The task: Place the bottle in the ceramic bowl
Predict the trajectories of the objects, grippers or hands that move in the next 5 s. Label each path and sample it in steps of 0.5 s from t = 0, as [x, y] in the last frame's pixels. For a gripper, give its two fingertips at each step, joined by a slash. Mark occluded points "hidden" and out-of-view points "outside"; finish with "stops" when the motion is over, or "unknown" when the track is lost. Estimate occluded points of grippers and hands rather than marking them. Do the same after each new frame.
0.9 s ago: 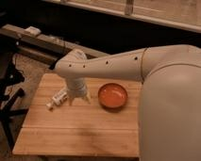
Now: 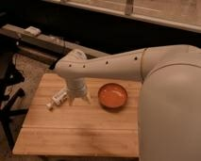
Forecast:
robot's right gripper: [71, 106]/[91, 104] [71, 106]/[91, 104] [71, 106]/[91, 104] [71, 106]/[91, 104] [61, 104]/[79, 100] [57, 96]/[74, 94] [55, 94]/[71, 93] [54, 95]/[69, 94] [55, 96]/[70, 95] [58, 97]/[73, 96] [58, 98]/[73, 98]

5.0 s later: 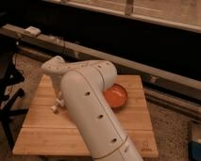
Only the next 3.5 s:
clear plastic bottle with white cap: [62, 99] [64, 95] [65, 91] [77, 86] [96, 84] [107, 84] [111, 87] [116, 90]
robot's right gripper: [58, 98]/[73, 98] [62, 98]/[67, 98] [64, 92]/[65, 92] [80, 86]/[82, 86] [99, 83]/[101, 83] [104, 83]/[116, 85] [105, 86]/[124, 89] [105, 86]/[125, 89]

